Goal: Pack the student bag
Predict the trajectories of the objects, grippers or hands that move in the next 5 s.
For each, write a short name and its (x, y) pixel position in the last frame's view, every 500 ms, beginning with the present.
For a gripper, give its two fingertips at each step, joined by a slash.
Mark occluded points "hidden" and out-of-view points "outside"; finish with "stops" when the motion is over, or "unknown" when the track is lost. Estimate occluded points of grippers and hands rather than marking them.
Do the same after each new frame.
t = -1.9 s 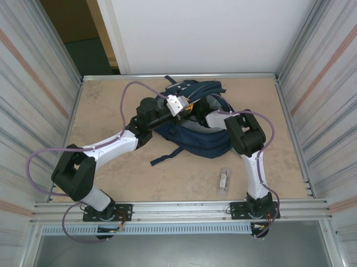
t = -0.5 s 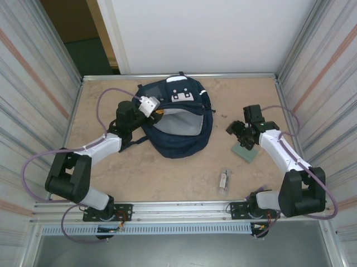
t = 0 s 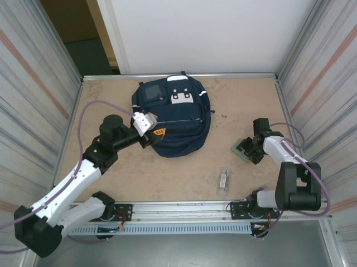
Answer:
mint green wallet: (243, 150) hidden (229, 145) (229, 145) (229, 144) (224, 143) (219, 139) (210, 132) (191, 128) (182, 127) (182, 131)
left gripper: (157, 117)/(165, 130) (166, 144)/(172, 150) (187, 157)/(192, 164) (222, 148)/(225, 154) (229, 144)/(232, 151) (223, 144)/(225, 150) (211, 139)/(212, 143) (199, 129)/(198, 133) (189, 127)/(189, 128) (181, 126)/(181, 128) (181, 129)/(181, 131)
right gripper: (238, 148)/(249, 159) (212, 147)/(221, 152) (232, 140)/(242, 149) (235, 143)/(244, 153) (233, 144)/(241, 153) (229, 143)/(234, 149) (226, 140)/(228, 143) (218, 133)/(219, 136) (200, 129)/(200, 132) (191, 127)/(192, 129) (181, 134)/(181, 136)

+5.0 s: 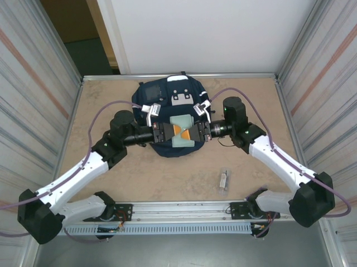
navy blue backpack: (172, 116) (172, 116) (172, 115) (173, 114) (176, 117) (181, 122) (184, 123) (182, 121) stops
mint green wallet: (182, 131) (201, 117) (211, 120) (221, 122) (206, 130) (192, 125) hidden hidden hidden hidden hidden
left gripper: (181, 129)/(181, 131) (169, 123)/(175, 130) (172, 126)/(176, 131) (175, 128)/(177, 132) (177, 108)/(178, 110) (183, 101)/(183, 104) (188, 104)/(187, 106) (187, 105)/(187, 107) (186, 108)/(185, 110) (185, 113)/(185, 116) (172, 118)/(171, 125)
right gripper: (181, 134)/(181, 136) (199, 119)/(199, 121) (209, 121)/(209, 123) (218, 124)/(218, 125) (204, 130)/(204, 132) (191, 125)/(192, 127) (187, 118)/(187, 120) (186, 114)/(187, 117) (192, 115)/(195, 120) (203, 126)/(210, 133) (202, 133)/(207, 140)

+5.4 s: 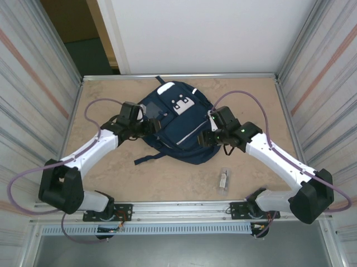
navy blue backpack: (180, 122) (180, 122) (176, 124) (174, 125) (173, 125) (174, 127) (176, 128) (176, 129) (177, 129) (175, 128) (171, 126)
left gripper: (160, 122)/(158, 133) (157, 131)/(155, 134) (160, 136)/(159, 139) (161, 139)/(160, 141) (160, 139)/(159, 141) (161, 141)/(160, 143) (165, 144)/(164, 146) (166, 144)/(165, 147) (165, 144)/(164, 147) (158, 139)/(157, 142) (149, 131)/(148, 134)
right gripper: (199, 138)/(201, 145) (177, 146)/(181, 156) (180, 127)/(183, 135) (175, 133)/(179, 141) (171, 160)/(175, 166) (174, 159)/(175, 164) (175, 148)/(175, 151) (174, 146)/(175, 148) (183, 147)/(183, 150) (184, 149)/(185, 151) (179, 150)/(180, 152)

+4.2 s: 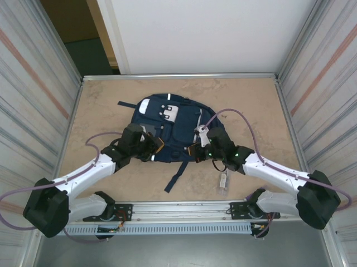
navy blue backpack: (177, 129) (173, 127) (170, 125) (165, 126) (162, 126) (167, 122) (170, 121) (169, 124) (167, 127) stops
left gripper: (164, 144)/(163, 146) (155, 136)/(154, 138) (145, 128)/(144, 131) (147, 138)/(146, 140) (146, 147)/(145, 149) (142, 137)/(141, 139) (141, 134)/(140, 136) (140, 138)/(139, 140) (140, 143)/(139, 145) (141, 143)/(141, 146) (146, 138)/(142, 145)
right gripper: (187, 149)/(188, 151) (182, 149)/(183, 151) (177, 150)/(178, 152) (163, 151)/(164, 153) (162, 150)/(163, 153) (174, 147)/(175, 149) (179, 146)/(180, 148) (180, 147)/(180, 149) (180, 148)/(181, 150) (187, 145)/(187, 147) (196, 136)/(197, 141)

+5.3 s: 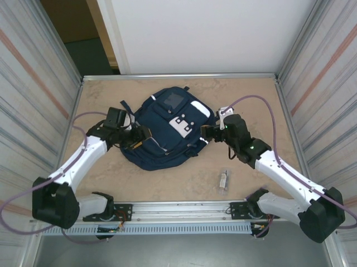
navy blue backpack: (168, 128) (168, 128) (168, 128) (168, 128) (169, 129) (170, 130) (170, 131) (171, 131) (172, 132) stops
left gripper: (151, 134)/(142, 144) (153, 136)/(142, 146) (153, 136)/(142, 147) (149, 137)/(141, 146) (148, 136)/(142, 142) (149, 138)/(146, 141) (150, 140)/(148, 142) (151, 141)/(149, 143) (152, 143)/(150, 145) (151, 144)/(150, 146) (153, 146)/(152, 149)
right gripper: (201, 127)/(202, 136) (186, 145)/(190, 154) (175, 155)/(181, 163) (173, 160)/(179, 166) (173, 162)/(179, 168) (173, 158)/(177, 163) (168, 160)/(173, 166) (165, 163)/(170, 170) (168, 163)/(171, 170) (163, 163)/(167, 170) (168, 166)/(173, 172)

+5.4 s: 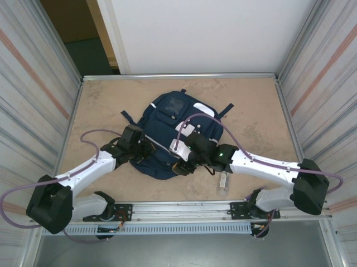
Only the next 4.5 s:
navy blue backpack: (175, 135) (177, 136) (179, 135) (180, 135) (181, 135) (182, 135) (182, 135) (185, 134) (190, 138) (191, 139)
left gripper: (155, 148)/(153, 151) (160, 147)/(155, 154) (171, 154)/(168, 161) (169, 156)/(167, 162) (167, 159)/(165, 162) (168, 157)/(166, 159) (169, 154)/(168, 157) (151, 145)/(151, 147) (165, 151)/(164, 153) (166, 152)/(165, 154)
right gripper: (172, 168)/(178, 174) (172, 162)/(176, 166) (174, 152)/(179, 158) (175, 154)/(181, 159) (176, 155)/(182, 160) (177, 153)/(183, 159) (178, 151)/(184, 158) (183, 150)/(189, 156) (178, 157)/(181, 161) (178, 156)/(180, 159)

